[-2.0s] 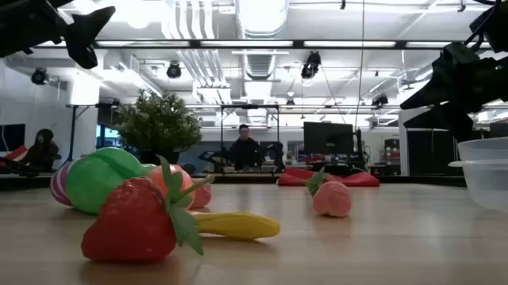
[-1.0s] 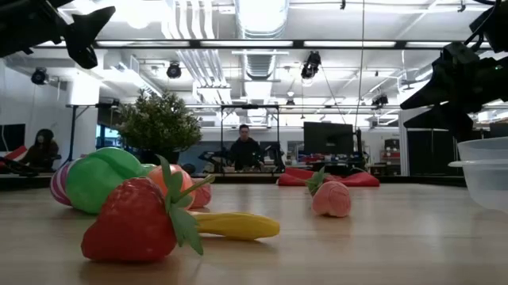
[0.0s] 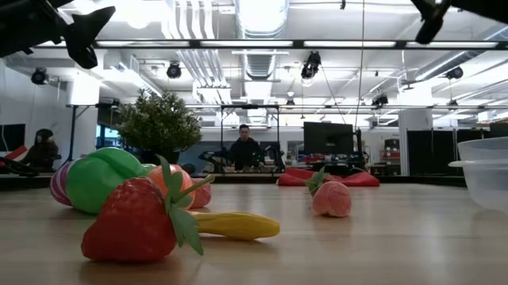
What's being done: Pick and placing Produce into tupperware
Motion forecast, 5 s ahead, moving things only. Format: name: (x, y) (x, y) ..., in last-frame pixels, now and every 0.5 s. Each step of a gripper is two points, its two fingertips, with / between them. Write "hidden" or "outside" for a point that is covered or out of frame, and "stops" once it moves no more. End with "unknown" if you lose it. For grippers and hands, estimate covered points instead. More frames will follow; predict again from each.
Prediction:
clear plastic tupperware: (486, 173) (486, 173) (486, 173) (486, 173) (486, 173) (486, 173) (486, 173) (484, 173) (464, 173) (415, 173) (350, 173)
robot's left gripper: (114, 9)/outside (112, 4)/outside (112, 1)/outside (113, 4)/outside (115, 7)/outside (116, 8)/outside (118, 12)/outside (120, 17)/outside stops
robot's right gripper: outside outside (418, 22)/(434, 32) (444, 37)/(447, 49) outside/(488, 89) outside/(498, 139) outside outside/(490, 190) (476, 196)/(468, 192) (419, 187)/(419, 186) (359, 174)/(361, 174)

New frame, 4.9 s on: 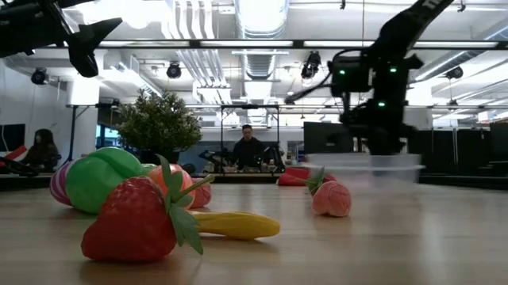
clear plastic tupperware: (364, 173) (297, 173) (280, 174) stops
red toy strawberry: (325, 189) (325, 189) (325, 189) (325, 189) (325, 189) (325, 189) (325, 189) (325, 189) (325, 189) (315, 145) (304, 127)
robot's right gripper: (375, 178)/(377, 178) (315, 184)/(317, 184) (299, 176)/(301, 176) (300, 167)/(309, 167) (307, 117)/(309, 119) (333, 137)/(332, 139) (332, 164)/(330, 161) (326, 204)/(326, 192) (320, 199)/(322, 191) (313, 169)/(316, 167) (290, 127)/(298, 128)

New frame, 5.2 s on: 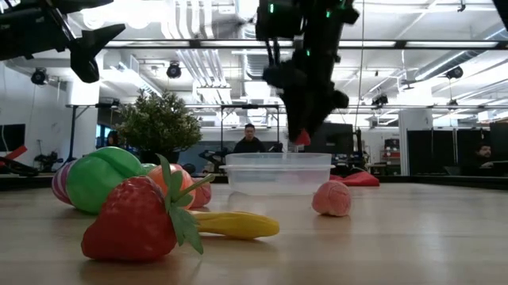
red toy strawberry: (300, 135) (306, 152) (311, 169) (314, 179) stops
pink wrinkled toy walnut: (332, 199) (332, 199) (332, 199) (332, 199) (332, 199) (332, 198) (332, 196) (314, 147) (305, 120) (303, 139) (293, 174)
robot's right gripper: (294, 143)/(304, 145) (299, 160)/(310, 161) (299, 130)/(309, 138) (329, 125)/(324, 135) (343, 189)/(338, 184) (327, 213)/(330, 204) (328, 209)/(329, 206) (295, 102)/(301, 106) (300, 118)/(307, 119) (299, 143)/(304, 144) (297, 151)/(302, 152)

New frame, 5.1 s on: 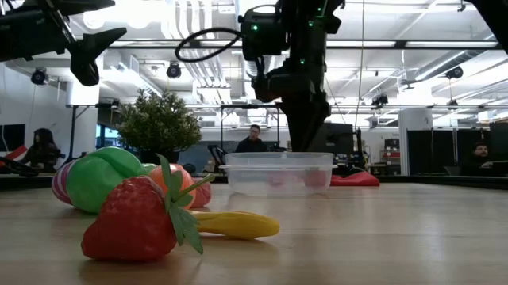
pink wrinkled toy walnut: (291, 181) (241, 180) hidden hidden hidden hidden hidden hidden (241, 180) stops
yellow toy banana: (230, 225) (230, 225) (230, 225) (230, 225) (230, 225) (230, 225) (232, 223) (240, 189) (258, 102) (275, 127) (293, 152)
robot's right gripper: (297, 153)/(303, 154) (280, 83)/(282, 97) (279, 128)/(278, 143) (249, 143)/(254, 161) (198, 174)/(216, 190) (203, 229)/(225, 227) (213, 229)/(227, 227) (226, 217)/(226, 217) (255, 91)/(255, 91) (270, 128)/(270, 128) (294, 161)/(294, 161)

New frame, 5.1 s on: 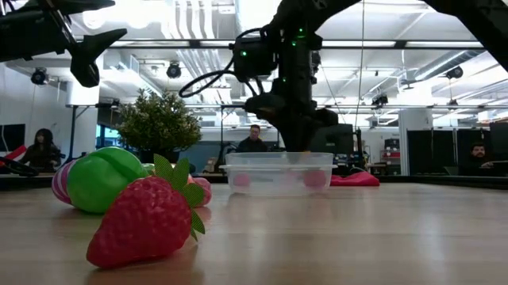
yellow toy banana: (296, 157) (297, 171) (298, 183) stops
robot's left gripper: (125, 32)/(116, 8) (126, 33)/(117, 10) (126, 33)/(117, 10) (124, 30)/(117, 6) (120, 71)/(112, 48) (98, 119)/(78, 108) (112, 110)/(91, 100) (96, 118)/(72, 109) (93, 133)/(73, 126) (83, 148)/(70, 138) (109, 127)/(80, 117)
robot's right gripper: (296, 163)/(296, 163) (293, 167)/(303, 167) (277, 97)/(277, 106) (279, 104)/(284, 110) (260, 66)/(273, 69) (289, 48)/(301, 50) (330, 15)/(343, 19) (352, 8)/(361, 10) (357, 4)/(367, 6) (359, 14)/(368, 14) (359, 14)/(369, 15)

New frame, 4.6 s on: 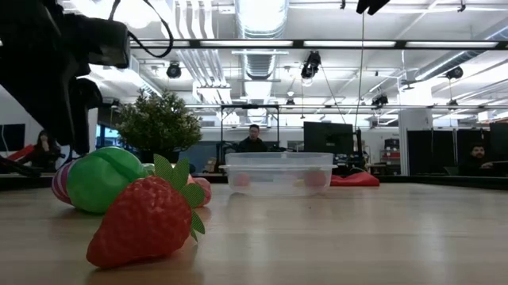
purple striped toy onion: (77, 182) (77, 182) (77, 182) (72, 182) (73, 181) (71, 177) (77, 170) (79, 169) (117, 120) (206, 63) (252, 115)
robot's left gripper: (85, 150)/(71, 140) (105, 128)/(72, 116) (105, 144)/(74, 135) (105, 169)/(75, 164) (104, 184)/(74, 184) (101, 171)/(73, 168) (105, 166)/(77, 163) (106, 162)/(79, 158) (138, 109)/(123, 94) (214, 55)/(214, 45) (267, 101)/(273, 95)
robot's right gripper: (359, 14)/(369, 15) (360, 14)/(369, 15) (368, 16)/(378, 17) (376, 22)/(386, 23) (376, 22)/(386, 23) (376, 23)/(386, 24) (376, 22)/(386, 24) (376, 22)/(386, 24) (376, 22)/(386, 24) (376, 23)/(386, 24) (382, 18)/(392, 21)

